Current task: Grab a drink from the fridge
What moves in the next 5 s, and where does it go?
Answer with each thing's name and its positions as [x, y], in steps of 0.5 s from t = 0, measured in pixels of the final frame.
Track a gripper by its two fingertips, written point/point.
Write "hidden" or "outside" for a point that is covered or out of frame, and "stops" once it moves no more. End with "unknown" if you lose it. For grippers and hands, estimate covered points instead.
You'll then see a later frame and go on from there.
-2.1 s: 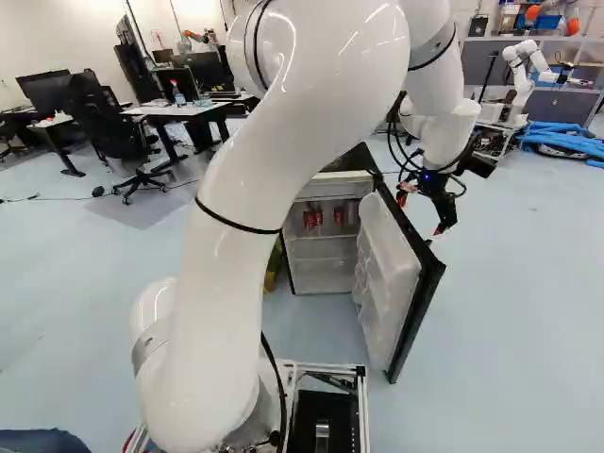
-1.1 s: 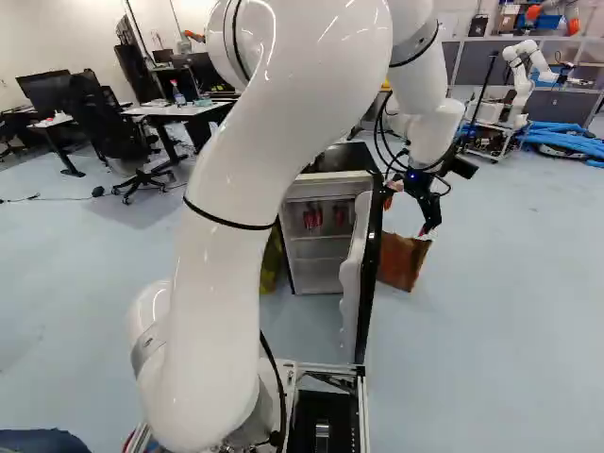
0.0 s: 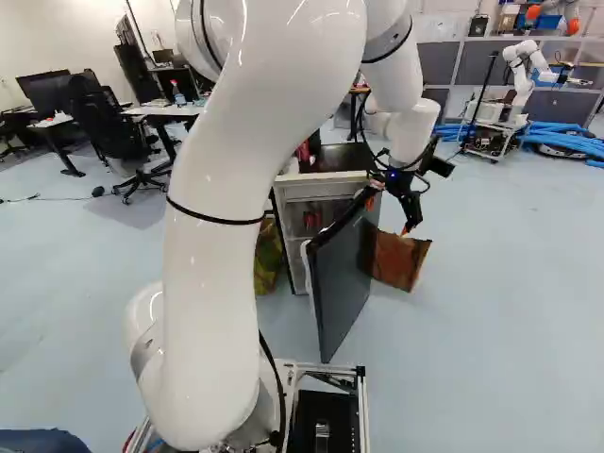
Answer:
black mini fridge door: [340, 267] [336, 263] [332, 260] [329, 256] [327, 253] [326, 251] [326, 248] [326, 246] stops
robot gripper: [368, 210]/[401, 236] [360, 210]/[393, 236] [351, 210]/[385, 235] [343, 211]/[377, 235] [334, 211]/[368, 233] [324, 212]/[358, 232] [315, 212]/[349, 231] [306, 212]/[340, 229] [299, 211]/[334, 227] [295, 209]/[330, 223] [291, 207]/[326, 220]

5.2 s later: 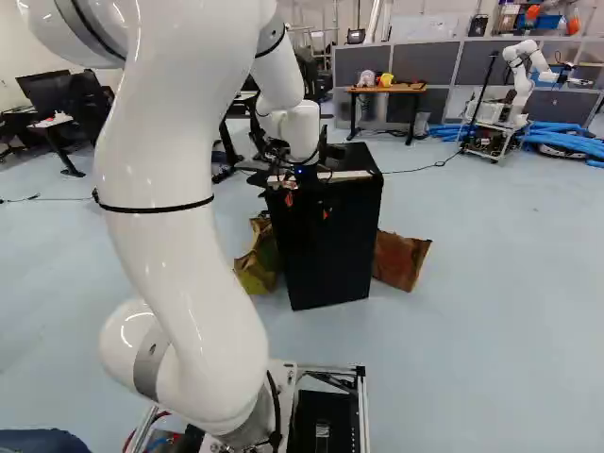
robot gripper: [289, 207]/[325, 219] [290, 204]/[325, 216] [291, 201]/[326, 212] [292, 200]/[329, 208] [294, 199]/[331, 205] [297, 198]/[333, 202] [298, 196]/[335, 199] [298, 196]/[335, 199] [297, 196]/[334, 200] [294, 193]/[332, 198] [289, 179]/[328, 185]

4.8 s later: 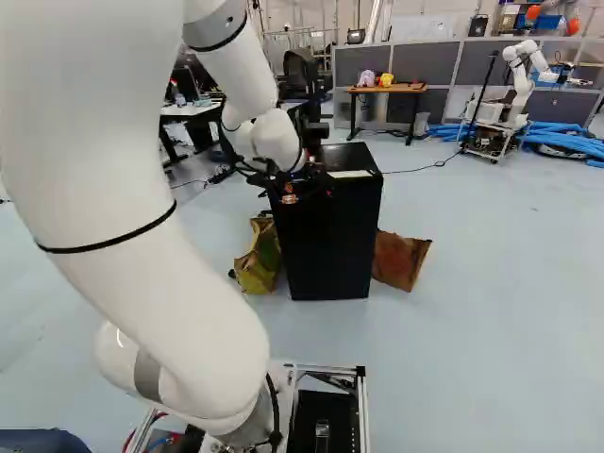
robot gripper: [290, 187]/[329, 193] [287, 168]/[326, 173] [289, 153]/[324, 158] [290, 147]/[321, 151] [289, 148]/[320, 151] stops

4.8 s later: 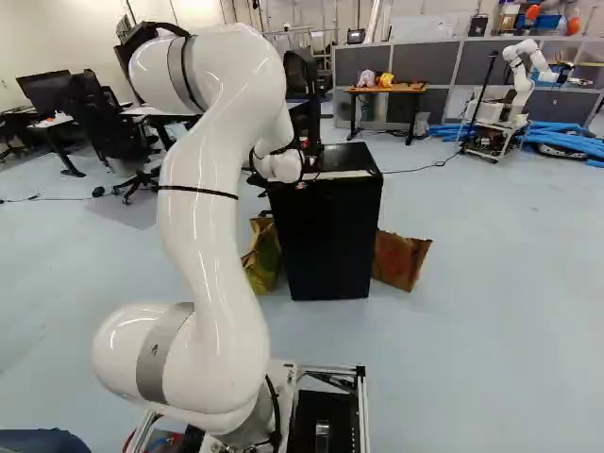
red soda can: [303, 150] [303, 149] [303, 148] [302, 143] [302, 136] [301, 132] [299, 133] [296, 137] [291, 147] [285, 162] [280, 181]
robot gripper: [290, 150]/[316, 151] [292, 149]/[313, 150] [295, 148]/[311, 149] [296, 143]/[309, 144] [295, 137]/[309, 138] [295, 132]/[308, 133] [292, 134]/[305, 135] [289, 138]/[303, 139] [284, 148]/[299, 149] [277, 163]/[294, 164] [271, 181]/[289, 182]

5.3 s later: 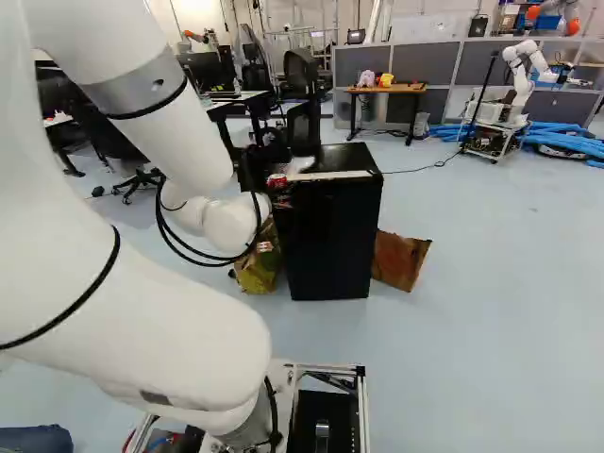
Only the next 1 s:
red soda can: [277, 192] [276, 202] [276, 206]
robot gripper: [268, 192]/[287, 193] [266, 202]/[286, 203] [265, 206]/[286, 207]

